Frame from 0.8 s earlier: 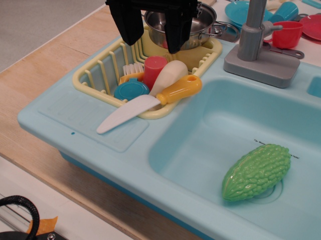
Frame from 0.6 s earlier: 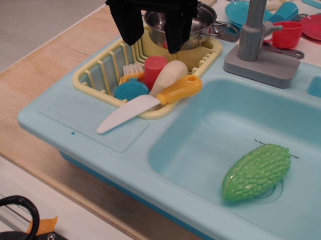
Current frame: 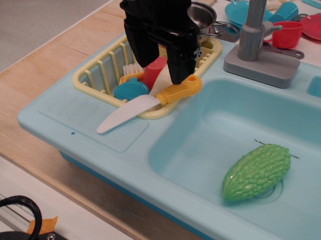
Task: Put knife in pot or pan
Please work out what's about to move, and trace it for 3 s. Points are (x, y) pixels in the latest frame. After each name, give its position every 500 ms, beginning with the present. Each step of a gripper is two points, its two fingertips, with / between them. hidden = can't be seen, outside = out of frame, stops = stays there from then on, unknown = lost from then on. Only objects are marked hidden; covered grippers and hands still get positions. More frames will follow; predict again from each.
toy knife with yellow handle: (152, 103) (152, 103) (152, 103) (156, 65) (160, 28) hidden (166, 21)
black robot gripper: (145, 66)/(177, 83) (155, 80)/(185, 98) (158, 90)/(180, 105) (162, 58)/(181, 70) (166, 22)/(186, 34) outside (160, 0)/(186, 4)

